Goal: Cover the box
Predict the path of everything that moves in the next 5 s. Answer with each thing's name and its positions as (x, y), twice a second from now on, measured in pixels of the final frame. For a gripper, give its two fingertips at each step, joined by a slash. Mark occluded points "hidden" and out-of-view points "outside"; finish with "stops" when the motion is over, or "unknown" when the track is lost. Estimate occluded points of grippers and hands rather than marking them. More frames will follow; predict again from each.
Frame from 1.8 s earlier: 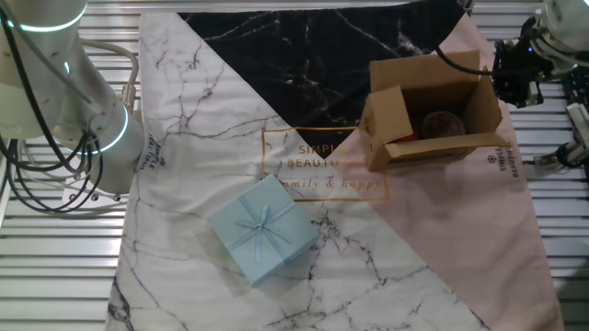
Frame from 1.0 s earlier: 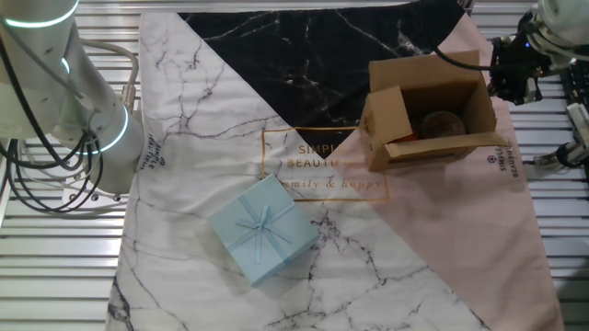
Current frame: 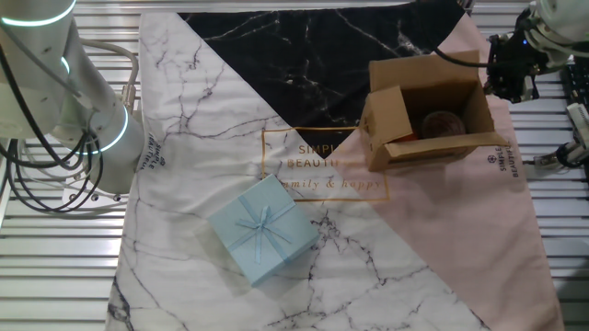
gripper: (487, 91)/(487, 91) (483, 94)/(483, 94) (481, 96)/(481, 96) (480, 97)/(480, 97) (476, 101)/(476, 101) (475, 103)/(475, 103) (472, 105)/(472, 105) stops

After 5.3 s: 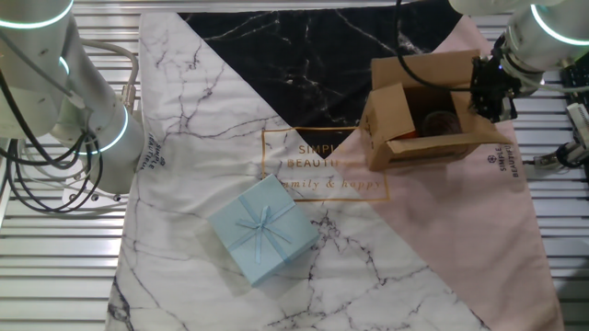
gripper: (472, 108)/(472, 108) (469, 109)/(469, 109) (465, 109)/(465, 109) (453, 110)/(453, 110) (448, 113)/(448, 113) (446, 113)/(446, 113) stops

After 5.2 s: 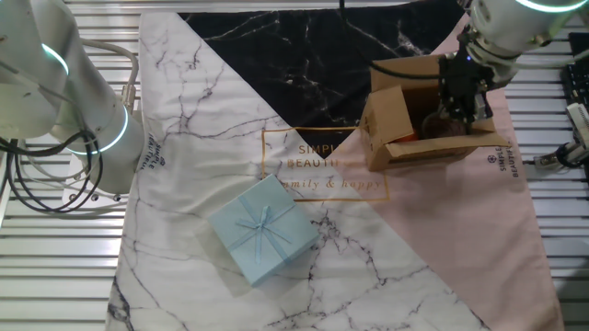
gripper: (443, 113)/(443, 113) (443, 104)/(443, 104) (444, 85)/(444, 85) (436, 72)/(436, 72) (437, 55)/(437, 55) (436, 40)/(436, 40) (432, 41)/(432, 41) (424, 45)/(424, 45) stops

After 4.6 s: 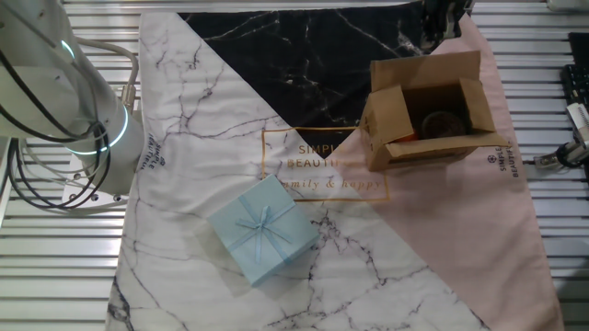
gripper: (424, 46)/(424, 46) (424, 46)/(424, 46) (425, 48)/(425, 48) (425, 50)/(425, 50) (425, 50)/(425, 50) (425, 50)/(425, 50) (426, 52)/(426, 52) (428, 56)/(428, 56) stops

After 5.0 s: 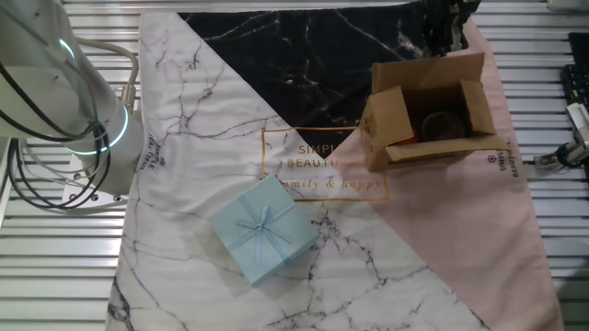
gripper: (427, 59)/(427, 59) (427, 57)/(427, 57) (419, 43)/(419, 43) (416, 43)/(416, 43) (414, 57)/(414, 57) (410, 77)/(410, 77) (406, 84)/(406, 84) (402, 91)/(402, 91) (403, 98)/(403, 98) (401, 107)/(401, 107) (400, 110)/(400, 110)

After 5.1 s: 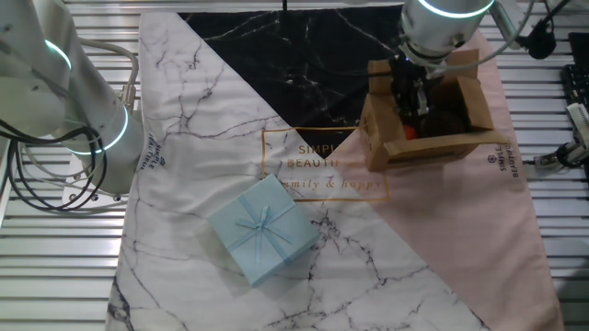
gripper: (399, 110)/(399, 110) (400, 109)/(400, 109) (412, 98)/(412, 98) (420, 93)/(420, 93) (448, 81)/(448, 81) (468, 73)/(468, 73) (471, 79)/(471, 79) (476, 85)/(476, 85) (474, 90)/(474, 90) (469, 96)/(469, 96) (471, 98)/(471, 98)

